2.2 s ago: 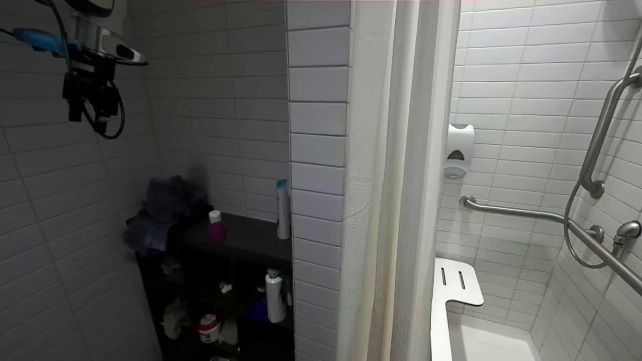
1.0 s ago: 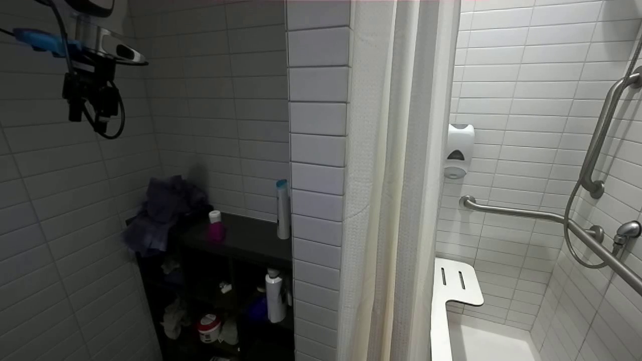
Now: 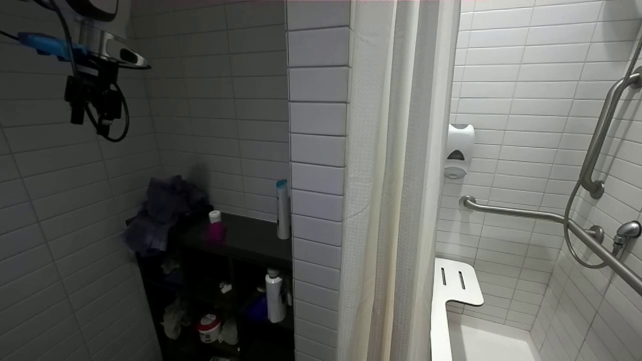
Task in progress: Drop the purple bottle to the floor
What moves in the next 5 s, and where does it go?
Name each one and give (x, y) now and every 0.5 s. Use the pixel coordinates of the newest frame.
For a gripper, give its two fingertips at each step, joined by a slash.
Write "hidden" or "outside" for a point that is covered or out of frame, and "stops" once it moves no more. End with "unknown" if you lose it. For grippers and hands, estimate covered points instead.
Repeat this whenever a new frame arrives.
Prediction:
gripper: (103, 137)/(78, 127) (123, 154)/(99, 142) (142, 167)/(121, 155) (167, 178)/(151, 171) (170, 193)/(160, 193) (168, 197)/(161, 203) (164, 195)/(159, 201) (180, 189)/(177, 191) (182, 189)/(181, 188) (171, 195)/(174, 190) (180, 197)/(189, 192)

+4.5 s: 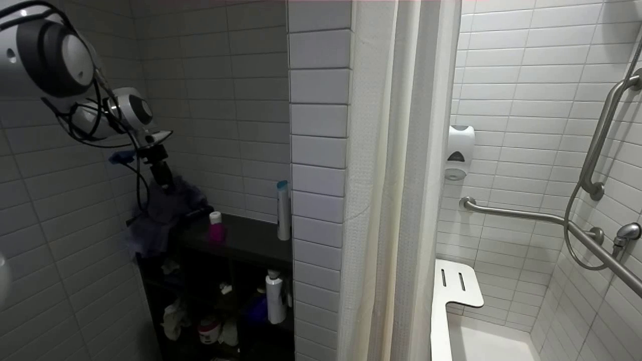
gripper: (171, 195)/(174, 190) (179, 197)/(188, 191) (177, 203)/(190, 198) (175, 214)/(191, 209) (182, 217)/(200, 213) (188, 215)/(206, 209) (187, 214)/(205, 208) (192, 216)/(210, 212) (188, 221)/(207, 217) (193, 220)/(210, 216) (199, 218)/(217, 213)

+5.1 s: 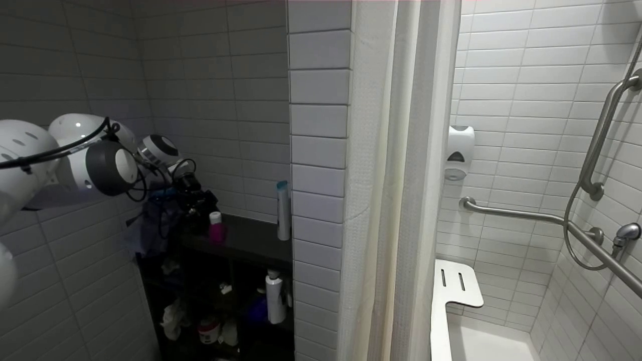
purple bottle with white cap: (217, 228) (217, 228) (217, 228) (216, 228) (213, 229) (201, 231) (189, 232) hidden hidden hidden hidden
gripper: (201, 218)/(218, 213) (207, 220)/(223, 216) (207, 221)/(223, 217) (213, 226)/(222, 224) (213, 225)/(220, 223) (202, 217)/(210, 215) (191, 214)/(197, 212) (187, 208)/(194, 206) (170, 199)/(176, 197) (157, 180)/(162, 175) (162, 167)/(165, 157)

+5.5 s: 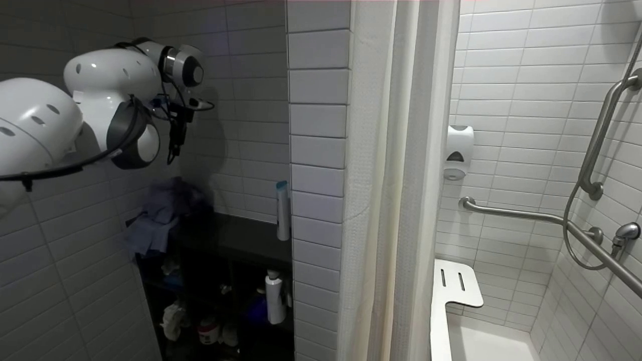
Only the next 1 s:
gripper: (174, 156)/(171, 150) (157, 134)/(146, 136) (133, 113)/(119, 118)

